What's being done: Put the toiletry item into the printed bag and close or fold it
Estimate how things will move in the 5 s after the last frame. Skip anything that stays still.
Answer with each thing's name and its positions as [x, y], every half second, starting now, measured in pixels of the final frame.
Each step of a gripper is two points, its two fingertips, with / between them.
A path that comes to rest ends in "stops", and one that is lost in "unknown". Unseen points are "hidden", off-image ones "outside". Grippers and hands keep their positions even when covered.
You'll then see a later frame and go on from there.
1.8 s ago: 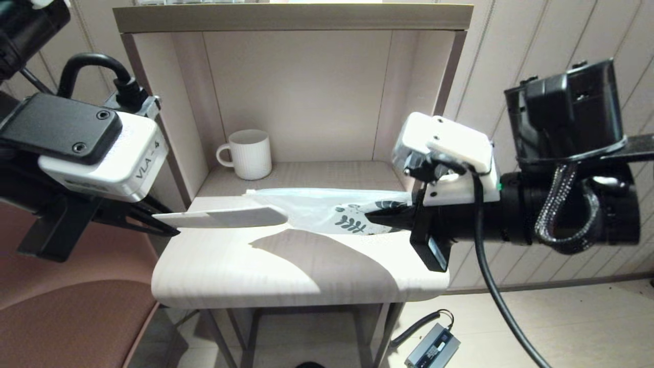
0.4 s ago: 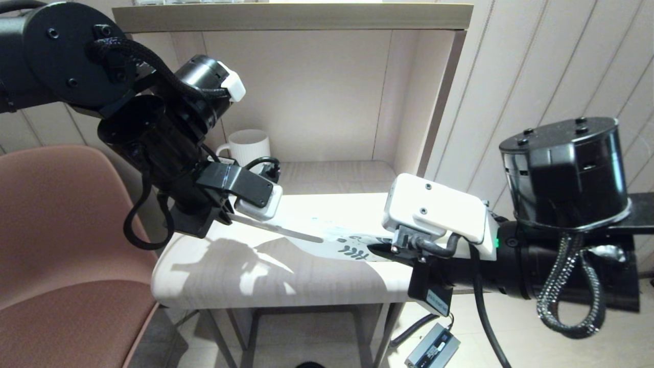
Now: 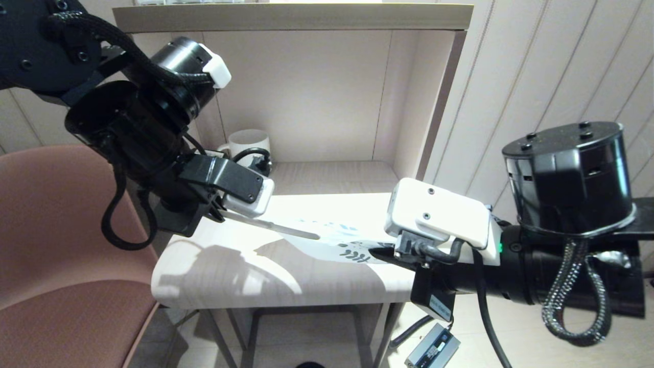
white comb: [269, 225] [268, 220] [283, 224] [285, 228] [287, 233] [287, 238] [284, 248] [293, 254] [295, 257] [296, 256] [283, 258]
translucent leaf-printed bag: [345, 240] [345, 242] [344, 245] [340, 252] [336, 258] [331, 265] [328, 273] [327, 279] [329, 282] [325, 284] [310, 284]
robot's left gripper: [224, 213]/[223, 215] [222, 206]/[221, 208] [234, 210]/[234, 212] [265, 206]/[264, 208] [260, 212]/[259, 214] [234, 219]/[233, 221] [225, 211]/[224, 213] [243, 212]/[242, 214] [242, 219]/[240, 222] [243, 218]/[242, 220] [228, 212]/[226, 214]
robot's right gripper: [371, 252]/[372, 249] [370, 254]/[371, 251] [365, 259]/[366, 256] [361, 263]/[362, 260] [357, 267]/[357, 264] [357, 287]/[358, 283] [353, 302]/[354, 299] [351, 306]/[352, 303] [353, 308]/[354, 304] [346, 303]/[347, 299] [325, 304]/[326, 300]

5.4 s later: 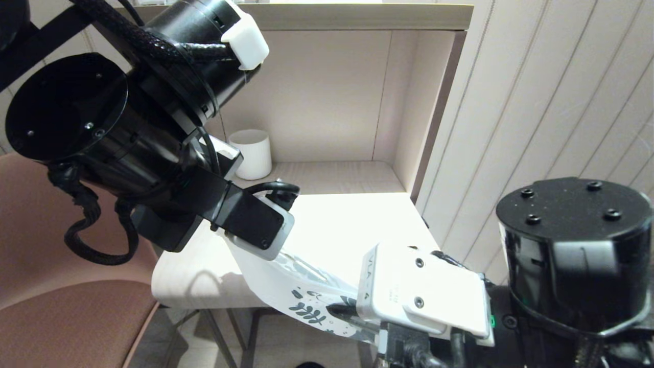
white comb: [278, 254] [284, 254] [286, 260] [283, 263] [273, 261] [267, 261] [284, 267] [305, 257] [305, 238] [301, 218] [298, 199]
translucent leaf-printed bag: [310, 288] [312, 291] [310, 302] [313, 315] [314, 318] [314, 319] [319, 322] [326, 307] [319, 288] [311, 280] [302, 276]
robot's left gripper: [223, 203]/[222, 206] [230, 203]/[229, 205] [235, 208]/[233, 211] [237, 215]/[236, 217] [233, 211]/[232, 213] [227, 218]/[225, 220] [242, 220]/[240, 222] [258, 210]/[256, 212] [262, 193]/[260, 195] [255, 179]/[254, 181] [252, 169]/[251, 171]
robot's right gripper: [327, 311]/[328, 307] [329, 312]/[330, 308] [322, 326]/[323, 321] [324, 342]/[325, 337] [332, 351]/[333, 347] [334, 348]/[335, 343] [338, 354]/[338, 349] [336, 338]/[336, 333] [329, 298]/[330, 293] [324, 302]/[325, 297] [344, 286]/[345, 283]

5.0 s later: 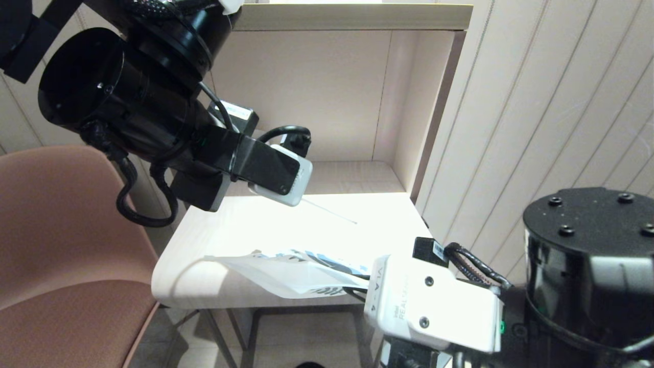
white comb: [298, 199] [276, 187] [274, 213] [296, 219] [309, 223] [322, 228] [321, 228] [319, 228] [316, 229] [307, 228] [299, 226]
translucent leaf-printed bag: [302, 276] [326, 241] [333, 230] [337, 232] [334, 235] [333, 237] [331, 242] [327, 240] [324, 239] [319, 237] [313, 235]
robot's left gripper: [252, 169]/[251, 171] [232, 163]/[231, 166] [225, 181]/[224, 183] [246, 188]/[245, 190] [264, 189]/[263, 191] [280, 189]/[279, 191] [281, 183]/[277, 190] [289, 167]/[269, 206] [292, 155]/[267, 208] [276, 146]/[249, 205] [276, 137]/[251, 199]
robot's right gripper: [344, 286]/[345, 283] [368, 248]/[369, 246] [369, 242]/[370, 240] [364, 250]/[365, 248] [360, 255]/[361, 253] [352, 257]/[353, 254] [348, 263]/[348, 260] [347, 264]/[348, 261] [343, 265]/[344, 262] [342, 256]/[343, 253] [339, 256]/[340, 254]

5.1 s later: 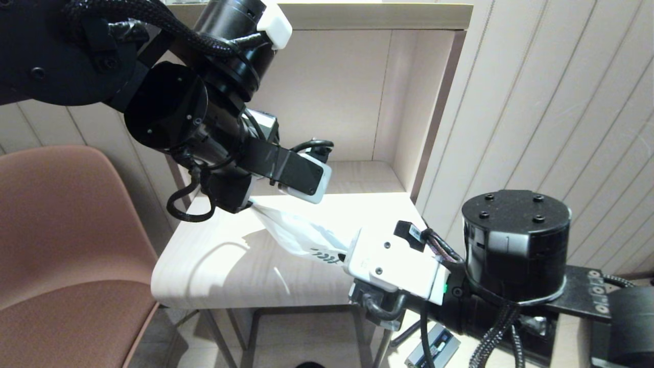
white comb: [297, 226] [294, 230] [295, 232] [317, 206] [307, 191] [303, 188] [287, 201] [281, 208] [283, 207] [286, 206] [287, 200]
translucent leaf-printed bag: [313, 235] [313, 231] [314, 227] [338, 206] [330, 193] [329, 191] [323, 205] [319, 212] [320, 213] [324, 211] [328, 208]
robot's left gripper: [277, 137]/[252, 199] [265, 122]/[243, 187] [219, 104]/[203, 175] [198, 134]/[194, 203] [205, 167]/[216, 224] [206, 234]/[210, 248] [230, 234]/[231, 235] [253, 220]/[254, 221] [278, 224]/[279, 225] [250, 220]/[250, 221] [226, 199]/[234, 219]
robot's right gripper: [340, 257]/[341, 254] [347, 243]/[348, 240] [350, 235]/[351, 233] [362, 212]/[363, 210] [364, 199]/[365, 197] [364, 196]/[366, 195] [357, 211]/[358, 209] [356, 221]/[358, 220] [356, 223]/[357, 222] [364, 222]/[365, 220] [368, 218]/[370, 217]

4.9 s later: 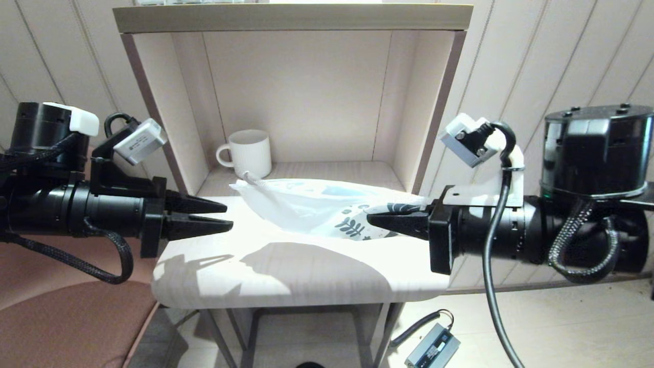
white comb: [289, 201] [282, 197] [279, 196] [281, 199] [282, 204] [283, 207] [309, 209] [322, 212] [306, 216] [290, 221] [287, 221]
translucent leaf-printed bag: [328, 209] [326, 207] [324, 209] [323, 215] [323, 219] [323, 223] [342, 221] [351, 221] [337, 225] [323, 229] [322, 228]
robot's left gripper: [225, 207]/[231, 222] [240, 190]/[247, 221] [249, 188]/[257, 224] [251, 190]/[257, 229] [253, 205]/[254, 216] [254, 211]/[254, 212] [255, 210]/[255, 211] [255, 210]/[255, 211] [247, 199]/[249, 210] [238, 186]/[239, 215] [254, 191]/[253, 230]
robot's right gripper: [368, 219]/[369, 218] [368, 219]/[369, 218] [363, 220]/[364, 219] [360, 229]/[361, 228] [357, 233]/[358, 232] [357, 237]/[358, 236] [386, 234]/[387, 233] [386, 231]/[387, 230] [390, 226]/[390, 225] [386, 235]/[386, 234] [361, 236]/[362, 234]

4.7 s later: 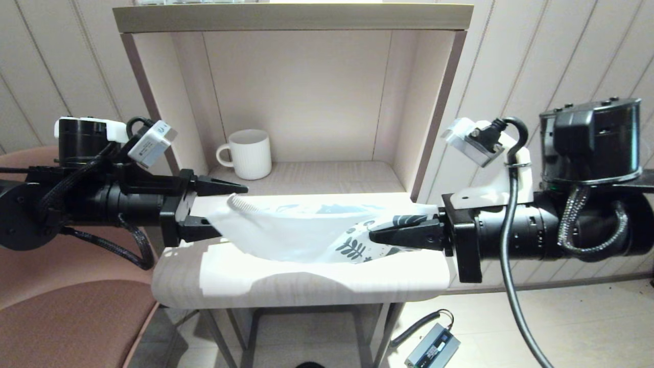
white comb: [283, 223] [291, 220] [298, 217] [306, 212] [315, 203] [302, 197] [276, 203] [265, 208] stops
translucent leaf-printed bag: [317, 231] [327, 226] [338, 221] [348, 215] [359, 207] [341, 202] [309, 208] [299, 212] stops
robot's left gripper: [246, 188]/[246, 223] [257, 192]/[256, 234] [253, 188]/[253, 230] [252, 187]/[251, 230] [251, 187]/[251, 231] [252, 189]/[251, 233] [258, 193]/[257, 241] [259, 196]/[257, 241] [258, 217]/[258, 226] [259, 222]/[259, 223] [259, 222]/[259, 224]
robot's right gripper: [372, 236]/[373, 234] [357, 234]/[357, 233] [385, 224]/[385, 223] [394, 215]/[395, 214] [411, 208]/[412, 207] [386, 207]/[386, 206] [353, 209]/[353, 208] [340, 212]/[341, 211] [340, 212]/[341, 211] [339, 215]/[340, 214] [343, 220]/[343, 219]

